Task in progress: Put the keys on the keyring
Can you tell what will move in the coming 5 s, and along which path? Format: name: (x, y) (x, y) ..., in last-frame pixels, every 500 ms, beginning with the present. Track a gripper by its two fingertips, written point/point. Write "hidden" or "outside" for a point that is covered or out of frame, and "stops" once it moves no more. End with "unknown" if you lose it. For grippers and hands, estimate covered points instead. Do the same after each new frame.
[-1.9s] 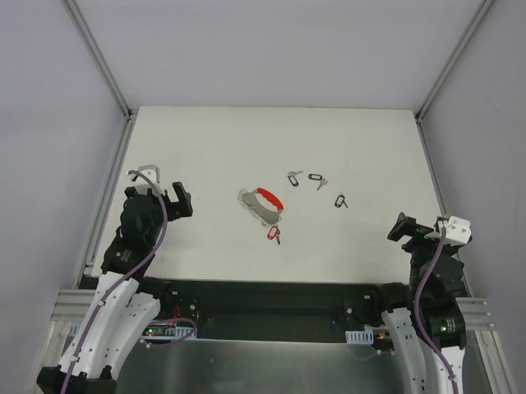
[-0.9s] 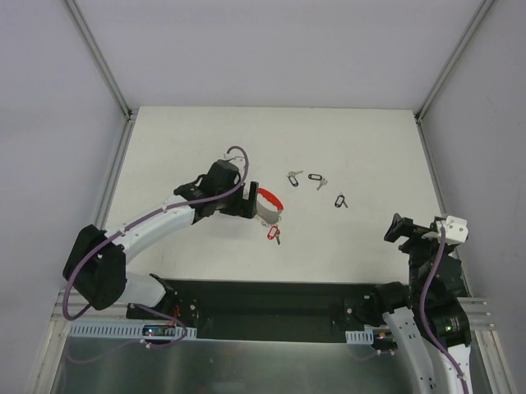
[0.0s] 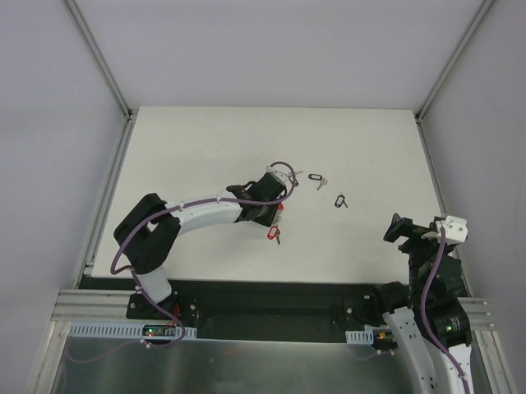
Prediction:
robot's left gripper: (263, 217)/(270, 220) (263, 217)/(270, 221) (257, 212)/(262, 214) (250, 210)/(257, 214) (244, 212)/(253, 216) (213, 204)/(239, 208) (201, 214)/(229, 217) (194, 219)/(223, 221) stops
robot's right gripper: (397, 214)/(431, 222) (397, 214)/(431, 222) (397, 214)/(431, 222) (397, 214)/(431, 222) (389, 214)/(423, 219) (376, 207)/(410, 209) (322, 213)/(349, 205) (267, 209)/(287, 189) (257, 193)/(276, 176) (253, 207)/(260, 200) (256, 224)/(261, 216)

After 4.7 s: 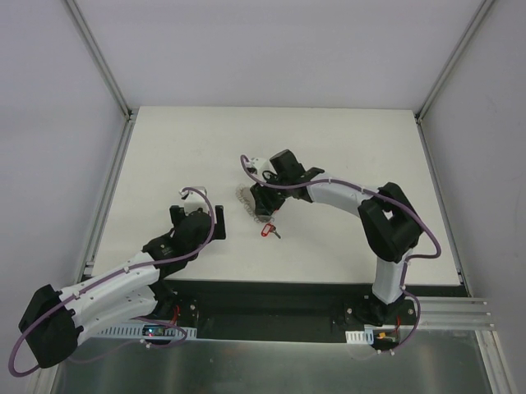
metal keyring holder with red handle: (258, 204) hidden hidden hidden hidden hidden hidden (264, 205) (265, 205) (267, 208) (268, 208)
key with red tag: (270, 231) (270, 231) (270, 231) (270, 231) (270, 231) (265, 229) (257, 232) (253, 230) stops
robot's left gripper: (192, 218)/(221, 219) (189, 217)/(218, 215) (183, 217)/(212, 212) (183, 217)/(211, 212) (184, 218)/(212, 213) (194, 215)/(222, 215) (197, 208)/(224, 210) (195, 210)/(222, 210) stops
robot's right gripper: (256, 213)/(262, 205) (258, 224)/(262, 217) (258, 224)/(260, 219) (261, 223)/(262, 220) (261, 220)/(261, 219) (260, 211)/(260, 211) (256, 222)/(256, 222) (255, 223)/(258, 216) (257, 221)/(259, 215) (252, 221)/(254, 215) (252, 224)/(254, 219)

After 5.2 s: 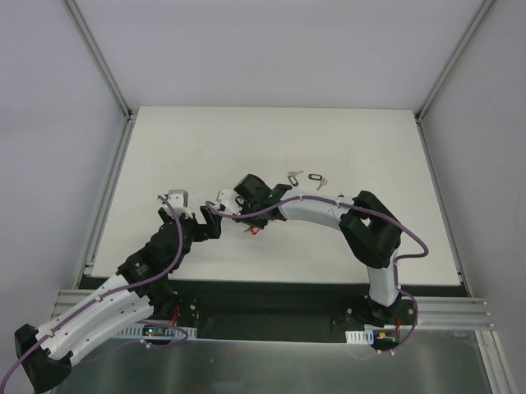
metal keyring holder with red handle: (268, 209) (268, 209) (269, 210) (267, 211) (259, 209) (265, 210) (269, 209) (271, 209) (270, 212) (262, 213) (256, 216)
key with red tag: (253, 229) (253, 229) (253, 229) (261, 219) (255, 206) (258, 206) (261, 204) (263, 207) (264, 212) (256, 210) (251, 216)
robot's left gripper: (193, 213)/(220, 213) (193, 213)/(220, 213) (193, 213)/(220, 214) (203, 202)/(230, 208) (226, 196)/(246, 209) (242, 186)/(258, 200) (254, 177)/(262, 190) (264, 183)/(266, 189) (267, 187)/(268, 192) (268, 192)/(268, 193) (258, 196)/(258, 196)
robot's right gripper: (253, 224)/(254, 219) (254, 222)/(254, 220) (254, 221)/(254, 221) (255, 205)/(255, 205) (261, 200)/(261, 200) (271, 187)/(271, 187) (274, 186)/(274, 186) (271, 189)/(271, 189) (270, 190)/(270, 190) (268, 191)/(269, 191) (267, 197)/(270, 187)

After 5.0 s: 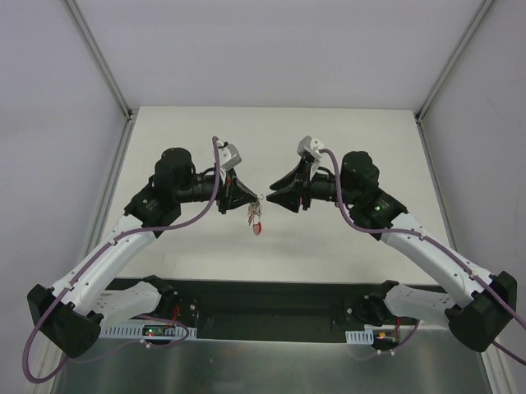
metal keyring holder with red handle: (256, 216) (253, 222) (258, 227) (259, 226) (257, 229) (256, 223) (257, 219) (258, 216) (262, 213) (265, 212) (254, 215)
key with red tag: (251, 216) (248, 224) (250, 226) (253, 229) (249, 226) (248, 220) (249, 217) (249, 214) (249, 212) stops
robot's left gripper: (258, 196)/(258, 197) (254, 204)/(254, 204) (257, 209)/(257, 209) (258, 208)/(258, 209) (252, 201)/(256, 209) (246, 190)/(254, 202) (247, 185)/(254, 196) (249, 183)/(255, 195) (255, 191)/(257, 195) (256, 193)/(256, 193) (255, 196)/(255, 197)
robot's right gripper: (267, 196)/(270, 187) (264, 205)/(266, 195) (257, 210)/(257, 202) (257, 211)/(257, 209) (259, 210)/(259, 210) (258, 204)/(258, 204) (258, 199)/(258, 199) (257, 195)/(258, 195) (257, 194)/(257, 194) (257, 195)/(257, 195) (256, 198)/(256, 198)

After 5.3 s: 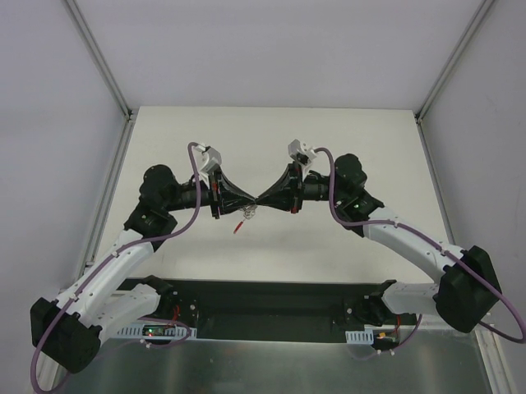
metal keyring holder with red handle: (246, 217) (247, 219) (260, 222) (254, 227) (255, 235) (256, 234) (256, 231) (253, 228) stops
key with red tag: (246, 210) (243, 216) (251, 229) (249, 231) (250, 238) (249, 238) (249, 236) (250, 233) stops
robot's left gripper: (256, 199)/(256, 200) (257, 203)/(257, 204) (252, 207)/(252, 207) (250, 213)/(251, 214) (256, 221)/(256, 222) (254, 219)/(254, 220) (254, 221)/(254, 222) (251, 211)/(251, 212) stops
robot's right gripper: (255, 201)/(255, 201) (255, 204)/(255, 204) (261, 211)/(265, 191) (282, 204)/(298, 182) (311, 182)/(339, 173) (328, 163)/(359, 165) (331, 178)/(360, 179) (347, 194)/(355, 194) (342, 196)/(347, 196) (343, 189)/(346, 189) (342, 191)/(345, 191)

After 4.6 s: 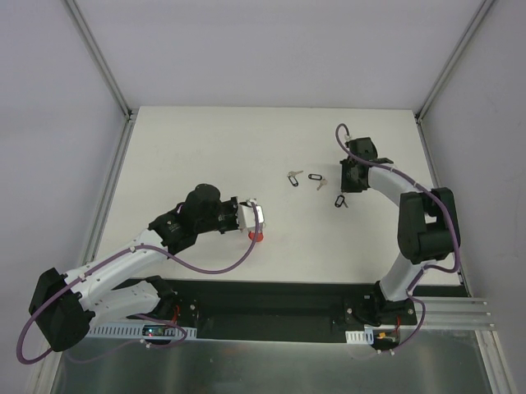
metal keyring holder with red handle: (256, 227) (256, 227) (256, 227) (256, 227) (256, 227) (256, 227) (257, 231) (258, 238) (262, 245) stops
key with red tag: (251, 232) (251, 232) (251, 232) (251, 232) (251, 232) (251, 232) (250, 235) (250, 238) (251, 243) (255, 246) (256, 248)
key with black tag: (341, 200) (341, 200) (341, 200) (341, 200) (340, 200) (340, 192) (321, 202) (296, 217) (278, 231) (268, 237) (266, 237)
robot's left gripper: (247, 212)/(247, 212) (247, 212)/(247, 212) (247, 212)/(247, 212) (247, 212)/(247, 212) (247, 212)/(247, 212) (247, 212)/(247, 212) (249, 212)/(249, 213) (255, 221)/(255, 222) (260, 231)/(260, 232) stops
robot's right gripper: (344, 190)/(347, 190) (342, 192)/(344, 192) (343, 194)/(345, 194) (343, 194)/(344, 194) (343, 194)/(343, 194) (344, 193)/(344, 193) (325, 190)/(325, 190) (297, 209)/(297, 209) (280, 231)/(280, 231) (272, 235)/(272, 235) (271, 235)/(271, 235)

